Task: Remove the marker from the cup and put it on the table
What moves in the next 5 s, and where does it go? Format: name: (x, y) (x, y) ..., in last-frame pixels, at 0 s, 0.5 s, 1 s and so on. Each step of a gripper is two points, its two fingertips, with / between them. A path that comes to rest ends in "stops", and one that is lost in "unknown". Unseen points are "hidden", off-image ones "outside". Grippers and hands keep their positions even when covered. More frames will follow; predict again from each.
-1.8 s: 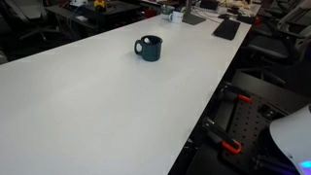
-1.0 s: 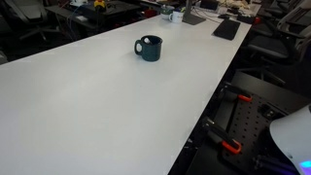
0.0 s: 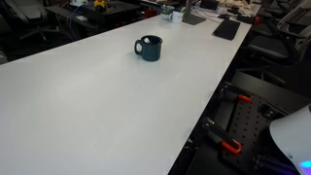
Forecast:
gripper: outside outside outside outside outside (145, 10)/(154, 14) (145, 26)/(153, 29) (146, 30)/(154, 33) (144, 37)/(153, 40) (147, 39)/(154, 41) (151, 40)/(152, 40)

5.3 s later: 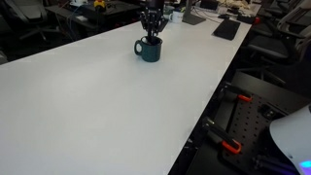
gripper: (150, 41)/(153, 42) (146, 38)/(158, 41) (143, 32)/(156, 37) (145, 32)/(156, 36) (147, 34)/(156, 37) (147, 34)/(153, 38) (148, 40)/(152, 43) (150, 44)/(151, 45) (152, 47)/(153, 48) (150, 39)/(154, 42) (148, 22)/(151, 23)

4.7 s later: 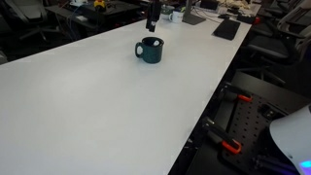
gripper: (148, 29)/(152, 32) (150, 21)/(152, 20) (149, 19)/(142, 16) (148, 23)/(139, 19) (147, 37)/(135, 30) (146, 37)/(134, 30) (147, 34)/(133, 25) (158, 20)/(140, 4) (164, 31)/(147, 19) (162, 41)/(146, 34) (161, 42)/(145, 36)

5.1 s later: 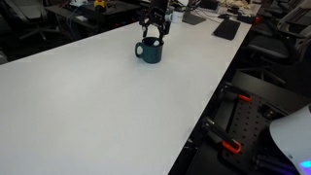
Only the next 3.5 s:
white marker with orange cap: (153, 49) (153, 49) (152, 46) (152, 44) (147, 43) (129, 45) (112, 46) (100, 48)
dark green mug: (151, 50) (151, 50) (150, 50) (149, 50) (147, 50) (146, 50) stops
gripper: (159, 43)/(145, 37) (158, 44)/(146, 40) (156, 47)/(151, 46) (156, 48)/(152, 47) (154, 39)/(150, 38) (140, 20)/(136, 19) (114, 31)/(110, 31) (108, 53)/(105, 54)

